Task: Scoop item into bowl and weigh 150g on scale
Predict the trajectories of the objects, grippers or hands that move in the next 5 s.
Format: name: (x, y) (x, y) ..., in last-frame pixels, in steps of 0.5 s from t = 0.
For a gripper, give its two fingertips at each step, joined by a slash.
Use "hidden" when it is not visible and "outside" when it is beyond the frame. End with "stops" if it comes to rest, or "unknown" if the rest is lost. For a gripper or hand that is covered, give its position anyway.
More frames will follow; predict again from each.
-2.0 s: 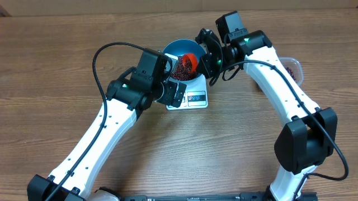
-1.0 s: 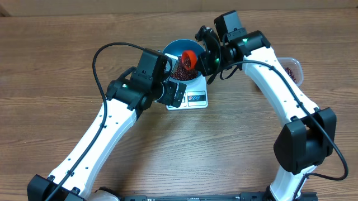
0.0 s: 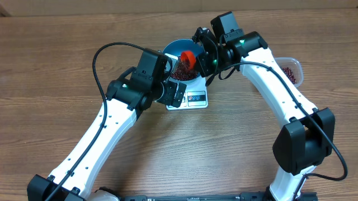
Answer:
orange measuring scoop: (190, 61) (192, 58) (192, 58) (192, 58) (192, 57) (190, 59) (190, 57) (191, 55) (190, 55) (187, 58) (223, 55)

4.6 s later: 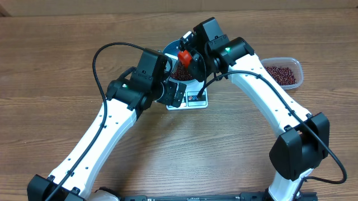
orange measuring scoop: (186, 59) (232, 54) (278, 48) hidden hidden hidden hidden (270, 73) (272, 75) stops
robot's right gripper: (195, 66)/(195, 66) (200, 61)/(200, 61) (278, 51)/(278, 51) (290, 76)/(290, 76) (284, 82)/(284, 82) (272, 83)/(272, 83) (264, 83)/(264, 83) (269, 81)/(269, 81) (270, 80)/(270, 80) (274, 82)/(274, 82) (277, 83)/(277, 83)

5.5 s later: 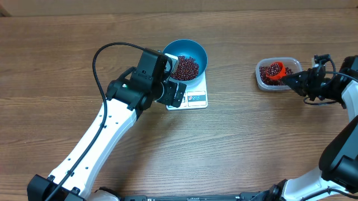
orange measuring scoop: (276, 71) (254, 63) (231, 55) (211, 49) (204, 52) (197, 55) (192, 56) (192, 58) (192, 58) (197, 56) (197, 56)
robot's right gripper: (283, 80)/(283, 80) (281, 77)/(281, 77) (260, 69)/(260, 69) (213, 61)/(213, 61) (204, 65)/(204, 65) (204, 65)/(204, 65) (200, 66)/(200, 66) (200, 67)/(200, 67) (200, 68)/(200, 68) (204, 66)/(204, 66) (204, 66)/(204, 66)

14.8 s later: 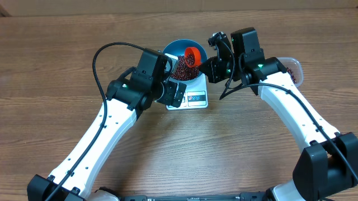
orange measuring scoop: (194, 58) (194, 58) (195, 59) (195, 59) (195, 59) (195, 59) (195, 59) (195, 59) (196, 59) (222, 62) (257, 66)
robot's right gripper: (202, 68)/(202, 68) (200, 69)/(200, 69) (202, 69)/(202, 69) (203, 69)/(203, 69) (203, 69)/(203, 69) (203, 69)/(203, 69) (203, 69)/(203, 69) (203, 69)/(203, 69) (203, 69)/(203, 69) (234, 58)/(234, 58) (282, 68)/(282, 68)

